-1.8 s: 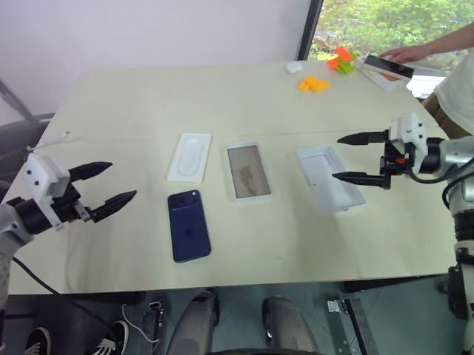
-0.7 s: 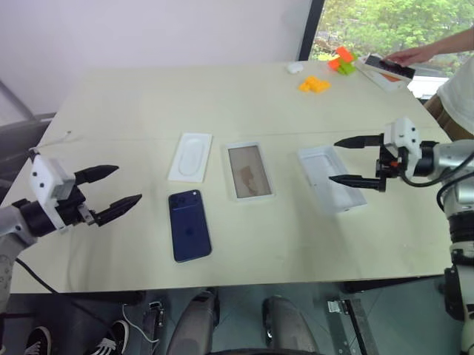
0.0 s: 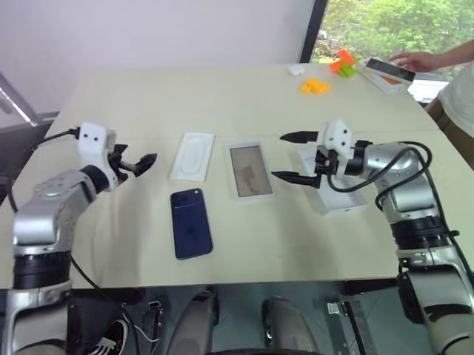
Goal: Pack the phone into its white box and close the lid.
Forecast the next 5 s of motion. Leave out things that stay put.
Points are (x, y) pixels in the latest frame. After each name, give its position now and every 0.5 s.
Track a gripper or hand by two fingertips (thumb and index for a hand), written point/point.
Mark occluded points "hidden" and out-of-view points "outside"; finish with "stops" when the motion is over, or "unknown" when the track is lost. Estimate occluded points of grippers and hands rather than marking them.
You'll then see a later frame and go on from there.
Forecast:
white insert tray: (190, 157) (190, 157) (190, 157) (194, 157) (198, 157) (203, 160) (210, 153) (228, 153) (237, 164) (245, 167) (250, 166)
left gripper: (128, 146)/(157, 155) (160, 147)/(185, 149) (176, 153)/(195, 152) (180, 154)/(193, 152) (184, 154)/(191, 152) (190, 154)/(194, 152) (195, 148)/(199, 146) (213, 149)/(219, 152) (223, 160)/(231, 165) (232, 163)/(242, 168) (236, 162)/(250, 165)
right gripper: (280, 138)/(271, 172) (276, 146)/(268, 179) (279, 147)/(270, 180) (279, 145)/(269, 179) (279, 144)/(269, 178) (280, 143)/(270, 177) (281, 143)/(270, 177) (293, 148)/(285, 180) (293, 145)/(284, 177) stops

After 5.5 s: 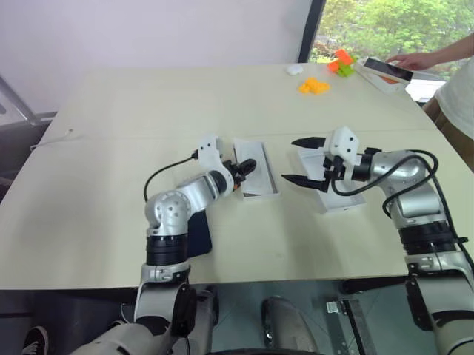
left gripper: (236, 164)/(256, 162) (208, 157)/(227, 160) (184, 145)/(202, 152) (178, 142)/(195, 150) (178, 140)/(196, 148) (180, 139)/(197, 146) (179, 137)/(197, 143) (178, 137)/(196, 143) (178, 137)/(196, 143) (177, 141)/(195, 147) (166, 156)/(184, 162)
right gripper: (290, 143)/(281, 175) (281, 139)/(269, 168) (256, 146)/(249, 159) (254, 168)/(253, 171) (261, 175)/(260, 178) (256, 179)/(256, 182) (269, 173)/(270, 176) (251, 168)/(251, 171) (246, 177)/(246, 180) (249, 170)/(249, 174) (250, 149)/(242, 171)

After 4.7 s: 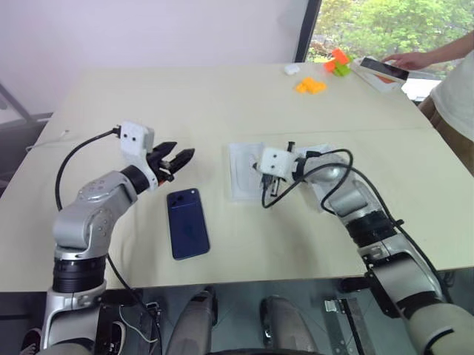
left gripper: (177, 143)/(195, 149) (159, 165)/(176, 171) (136, 209)/(144, 207) (146, 221)/(154, 216) (170, 226)/(181, 218) (176, 223)/(190, 213) (178, 223)/(193, 213) (179, 223)/(193, 213) (180, 223)/(193, 214) (178, 223)/(192, 214) (176, 224)/(191, 214)
right gripper: (253, 163)/(253, 167) (247, 140)/(236, 173) (216, 190)/(214, 198) (209, 208)/(209, 211) (206, 219)/(206, 221) (202, 220)/(202, 223) (194, 223)/(194, 226) (206, 218)/(206, 220) (212, 216)/(212, 219) (208, 216)/(208, 219) (206, 215)/(206, 218)
human hand: (393, 63)/(381, 60) (393, 62)/(382, 58) (396, 65)/(385, 61) (395, 63)/(384, 60) (396, 63)/(385, 59) (396, 67)/(385, 64) (396, 70)/(385, 65) (396, 70)/(385, 65) (395, 70)/(384, 65) (387, 69)/(375, 65) (379, 69)/(368, 65)

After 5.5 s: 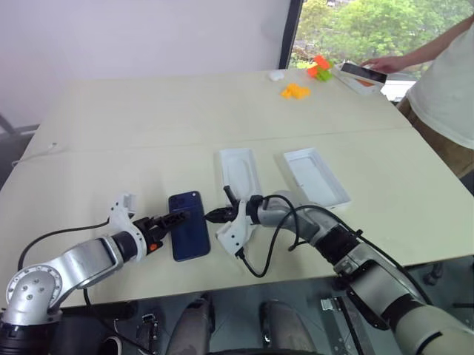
dark blue phone: (189, 226) (190, 228) (192, 228) (193, 228) (191, 227) (186, 226) (184, 225) (181, 224) (181, 226) (177, 231) (177, 231)
left gripper: (174, 224)/(190, 214) (174, 225)/(190, 215) (177, 226)/(191, 216) (174, 230)/(187, 221) (173, 228)/(188, 219) (170, 224)/(188, 214) (169, 222)/(189, 212) (168, 220)/(188, 210) (170, 224)/(188, 214) (182, 234)/(208, 223) (176, 232)/(196, 223)
right gripper: (204, 215)/(204, 218) (205, 217)/(205, 220) (208, 217)/(208, 220) (209, 219)/(209, 222) (206, 220)/(206, 223) (201, 220)/(201, 223) (201, 220)/(201, 223) (200, 221)/(200, 223) (199, 221)/(199, 223) (195, 223)/(195, 226) (194, 223)/(194, 226)
human hand: (372, 68)/(361, 64) (379, 66)/(368, 62) (390, 64)/(379, 60) (392, 64)/(380, 60) (387, 65)/(376, 61) (375, 67)/(364, 64) stops

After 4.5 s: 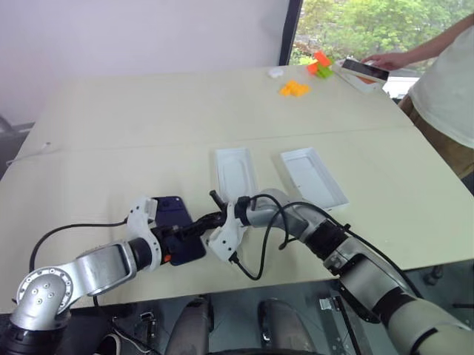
white insert tray: (236, 176) (236, 176) (236, 176) (241, 175) (241, 175) (241, 175) (241, 177) (240, 192) (239, 199) stops
white box base with brown interior: (236, 177) (236, 177) (236, 177) (241, 176) (241, 176) (241, 176) (241, 177) (240, 192) (239, 200) stops
dark blue phone: (177, 231) (177, 231) (180, 226) (181, 226) (159, 196) (163, 180) (168, 182) (167, 182) (166, 180) (171, 183) (195, 189)
left gripper: (182, 234)/(208, 223) (176, 232)/(196, 223) (174, 232)/(179, 229) (176, 231)/(181, 227) (156, 203)/(160, 199) (161, 187)/(166, 182) (165, 189)/(170, 184) (165, 189)/(170, 184) (164, 187)/(168, 182) (170, 189)/(174, 183) (191, 194)/(195, 190)
right gripper: (195, 223)/(195, 226) (194, 223)/(194, 226) (196, 223)/(196, 226) (199, 225)/(199, 228) (224, 183)/(224, 208) (239, 187)/(240, 219) (240, 197)/(239, 207) (241, 213)/(241, 224) (236, 222)/(234, 234) (235, 216)/(236, 251) (245, 199)/(245, 234)
human hand: (373, 64)/(361, 61) (373, 64)/(361, 61) (374, 64)/(363, 61) (381, 65)/(370, 61) (385, 63)/(374, 59) (382, 62)/(371, 58) (382, 64)/(370, 60) (383, 63)/(372, 59) (384, 64)/(373, 60) (381, 63)/(370, 59) (386, 67)/(373, 61)

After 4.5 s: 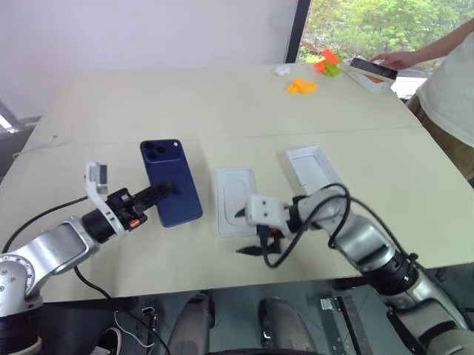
dark blue phone: (171, 183) (195, 189) (219, 195) (239, 198) (242, 201) (242, 202) stops
left gripper: (170, 189)/(174, 183) (191, 194)/(195, 190) (212, 199)/(217, 196) (230, 202)/(236, 199) (233, 204)/(239, 201) (227, 201)/(245, 194) (220, 194)/(236, 188) (216, 185)/(223, 180) (228, 190)/(234, 187) (224, 189)/(229, 185) (202, 189)/(207, 186)
right gripper: (235, 216)/(236, 251) (245, 199)/(245, 234) (255, 182)/(254, 217) (262, 169)/(259, 203) (261, 169)/(258, 203) (258, 168)/(255, 202) (254, 173)/(252, 197) (247, 184)/(247, 190) (245, 193)/(245, 196) (245, 184)/(245, 187) (250, 180)/(250, 182)
human hand: (381, 63)/(370, 59) (386, 67)/(373, 61) (391, 71)/(376, 63) (390, 71)/(378, 64) (392, 73)/(378, 65) (388, 71)/(377, 65) (390, 71)/(377, 65) (393, 72)/(380, 65) stops

